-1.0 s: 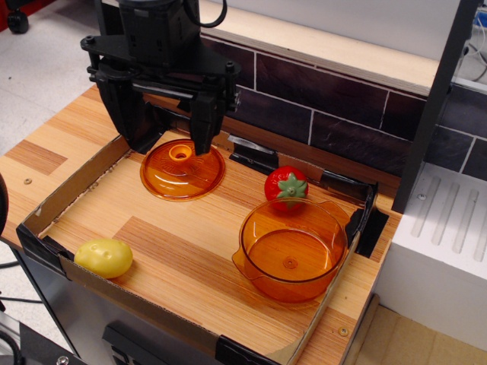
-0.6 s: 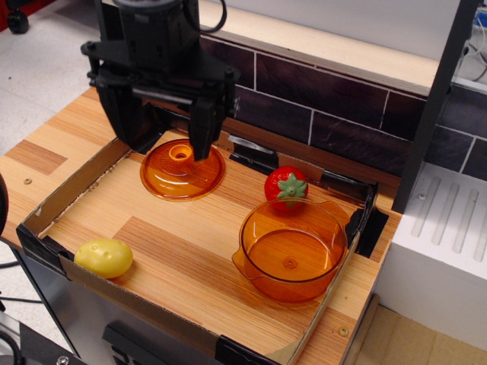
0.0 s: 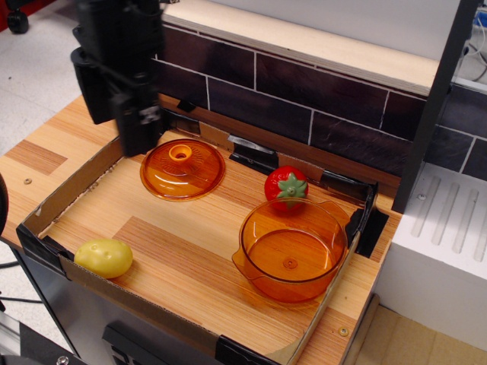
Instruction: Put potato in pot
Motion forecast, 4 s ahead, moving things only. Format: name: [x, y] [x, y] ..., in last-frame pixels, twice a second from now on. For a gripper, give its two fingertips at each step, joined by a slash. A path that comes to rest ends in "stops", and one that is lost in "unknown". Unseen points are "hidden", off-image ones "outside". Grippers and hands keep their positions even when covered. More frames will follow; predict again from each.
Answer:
yellow potato: [103, 258] [103, 258] [103, 258] [100, 254] [97, 246] [141, 211] [185, 177] [235, 217] [285, 257]
black robot gripper: [102, 122]/[137, 154] [86, 159]/[96, 203] [88, 202]/[94, 251] [92, 225]/[104, 268] [94, 236]/[108, 271] [132, 206]/[158, 238] [170, 176]/[208, 205] [214, 199]/[257, 231] [258, 222]/[306, 257]

